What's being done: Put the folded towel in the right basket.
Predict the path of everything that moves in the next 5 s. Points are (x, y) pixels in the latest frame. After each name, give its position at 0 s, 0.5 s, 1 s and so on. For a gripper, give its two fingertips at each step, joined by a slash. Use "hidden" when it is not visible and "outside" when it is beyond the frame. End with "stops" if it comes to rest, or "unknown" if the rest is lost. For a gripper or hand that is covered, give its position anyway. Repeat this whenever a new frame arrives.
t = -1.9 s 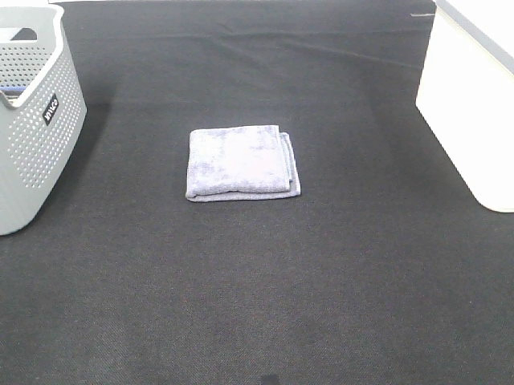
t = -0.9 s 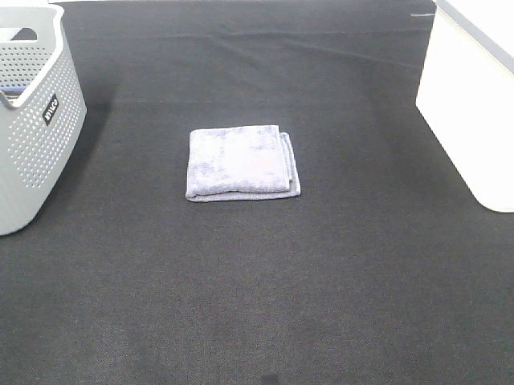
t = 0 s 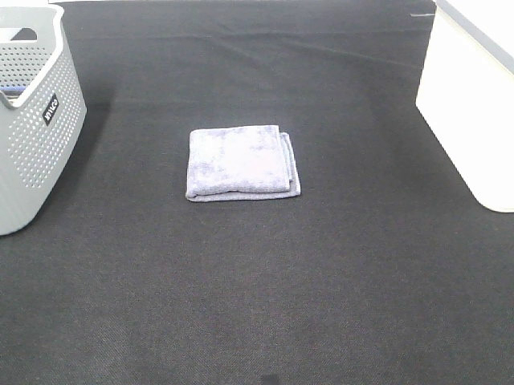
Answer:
black robot gripper: outside outside outside outside outside outside outside outside outside (319, 73)/(363, 75) (291, 130)/(330, 139)

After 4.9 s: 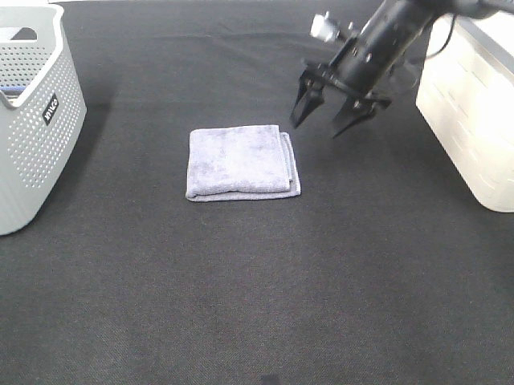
folded lavender towel: (242, 163) (242, 163) (242, 163) (240, 162) (244, 151) (298, 54) (364, 40) (431, 32) (498, 24) hidden hidden
black robot gripper: (294, 127)/(334, 136) (282, 139)/(318, 149) (269, 152)/(301, 163) (267, 164)/(277, 166) (270, 133)/(275, 134) (308, 24)/(312, 26) outside outside outside outside outside

